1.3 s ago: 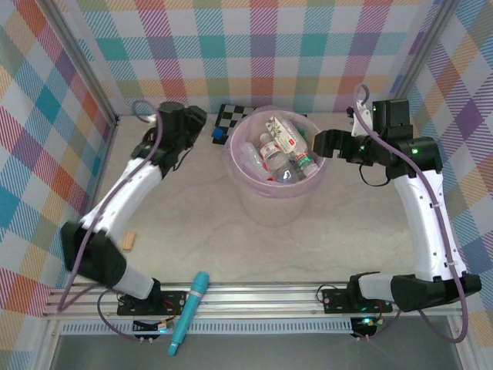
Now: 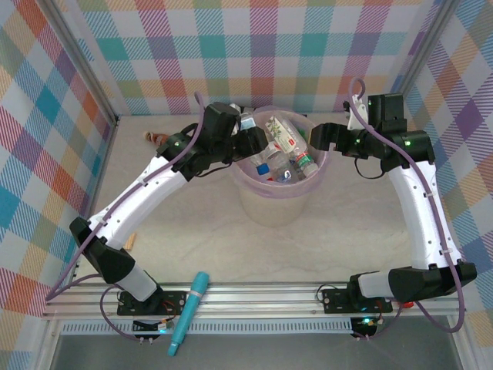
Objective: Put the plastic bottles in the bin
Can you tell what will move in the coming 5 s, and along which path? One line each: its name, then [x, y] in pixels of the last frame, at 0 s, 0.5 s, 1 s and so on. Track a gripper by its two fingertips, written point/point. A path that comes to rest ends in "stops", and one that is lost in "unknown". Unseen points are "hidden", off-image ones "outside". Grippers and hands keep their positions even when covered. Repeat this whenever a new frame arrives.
clear bottle with blue label and cap: [253, 142] [248, 151] [250, 160] [251, 164] stops
brown-labelled bottle with cream cap: [163, 141] [163, 141] [163, 141] [163, 141] hidden [163, 141] [163, 141] [163, 141] [163, 141] [163, 139] [170, 113]
robot's left gripper: [246, 148]/[263, 141] [236, 132]/[257, 127] [251, 135]/[261, 133] [247, 141]/[260, 139] [232, 127]/[250, 123] [182, 129]/[203, 116] [158, 148]/[175, 128] [162, 154]/[176, 134] [163, 150]/[172, 135] [163, 152]/[169, 141] [163, 125]/[169, 113]
robot's right gripper: [313, 138]/[337, 142] [314, 138]/[337, 142] [314, 139]/[338, 143] [314, 139]/[337, 143] [314, 139]/[337, 143] [312, 139]/[336, 143] [313, 144]/[337, 149] [313, 150]/[337, 154] stops

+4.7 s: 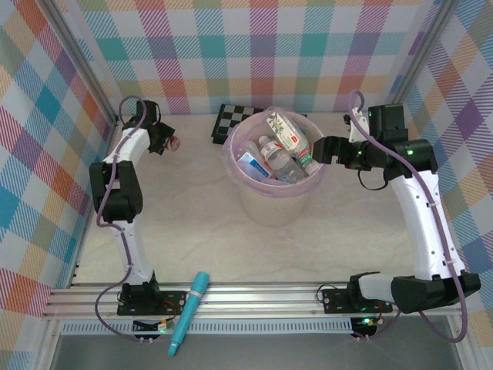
brown-labelled bottle with cream cap: [163, 138] [176, 91] [245, 109] [274, 133] [267, 142] [262, 145] stops
robot's left gripper: [162, 147]/[169, 135] [176, 104]/[183, 94] [245, 125]/[251, 116] [272, 151]/[277, 141] [261, 161]/[273, 142] [240, 150]/[255, 136] [165, 142]/[194, 130] [128, 179]/[159, 171] [130, 185]/[159, 178] [138, 188]/[165, 180] [147, 184]/[172, 178]
robot's right gripper: [316, 152]/[340, 156] [313, 147]/[336, 151] [306, 138]/[327, 143] [305, 137]/[325, 144] [305, 137]/[325, 143] [290, 135]/[310, 137] [319, 132]/[348, 137] [338, 167]/[367, 172] [338, 183]/[365, 189] [337, 178]/[363, 184] [329, 178]/[355, 180]

